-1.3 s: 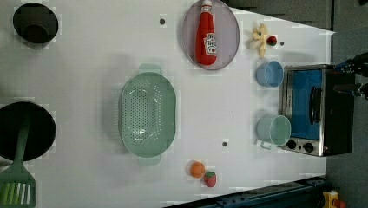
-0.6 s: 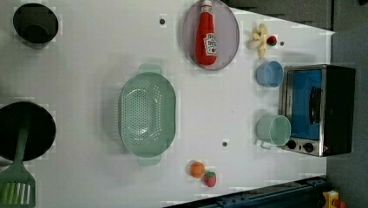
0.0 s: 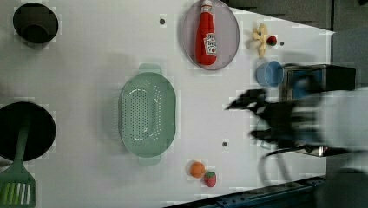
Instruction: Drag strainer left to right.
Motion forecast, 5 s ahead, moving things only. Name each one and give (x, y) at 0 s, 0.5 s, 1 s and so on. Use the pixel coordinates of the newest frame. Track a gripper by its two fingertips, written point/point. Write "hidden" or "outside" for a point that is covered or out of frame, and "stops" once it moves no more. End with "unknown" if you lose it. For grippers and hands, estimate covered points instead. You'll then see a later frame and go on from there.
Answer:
green oval strainer: (147, 114) (147, 114) (147, 114) (148, 115) (158, 115) (170, 114) (187, 117) (207, 114) (227, 109) (241, 109) (247, 110)
black robot gripper: (225, 109)/(250, 134) (193, 103)/(208, 130) (160, 97)/(167, 126) (154, 105)/(159, 132) (163, 105)/(167, 132) (174, 104)/(177, 130) (191, 104)/(193, 129) (210, 101)/(212, 125) (229, 97)/(229, 121) (243, 98)/(244, 121) (250, 97)/(251, 119)

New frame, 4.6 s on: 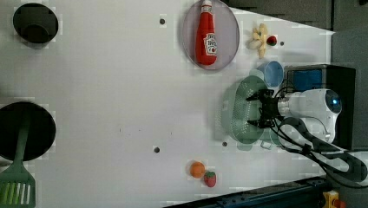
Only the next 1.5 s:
black robot gripper: (246, 99)/(247, 121) (252, 96)/(253, 118) (277, 90)/(283, 114) (316, 78)/(322, 107)

